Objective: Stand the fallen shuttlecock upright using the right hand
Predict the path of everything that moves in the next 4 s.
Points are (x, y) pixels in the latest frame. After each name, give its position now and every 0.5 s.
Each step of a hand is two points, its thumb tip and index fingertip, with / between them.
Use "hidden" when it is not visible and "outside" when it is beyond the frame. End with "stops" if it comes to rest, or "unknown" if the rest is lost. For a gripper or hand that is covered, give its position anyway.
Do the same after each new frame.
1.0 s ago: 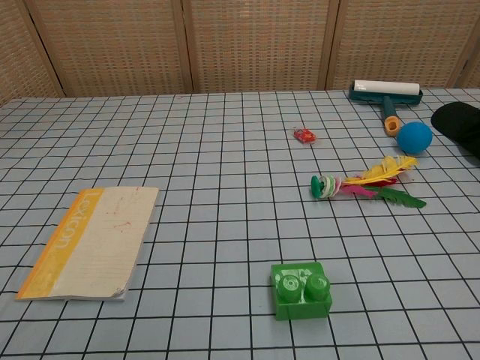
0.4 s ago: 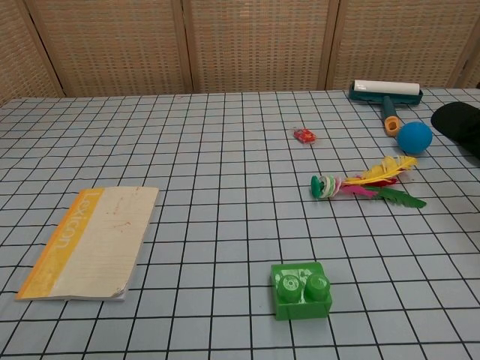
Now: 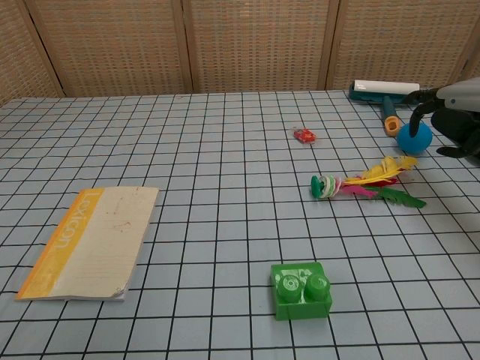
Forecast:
colorful feather shuttlecock: (367, 184) (367, 184) (367, 184) (365, 184) (360, 161) (385, 140) (382, 142) (392, 138) (393, 136)
right robot hand: (437, 151)/(412, 137) (418, 166)/(396, 155) (404, 169)/(388, 157) (401, 169)/(400, 160) (391, 134)/(387, 126) (379, 103)/(373, 97) (373, 111)/(365, 99) (403, 88)/(355, 9) outside

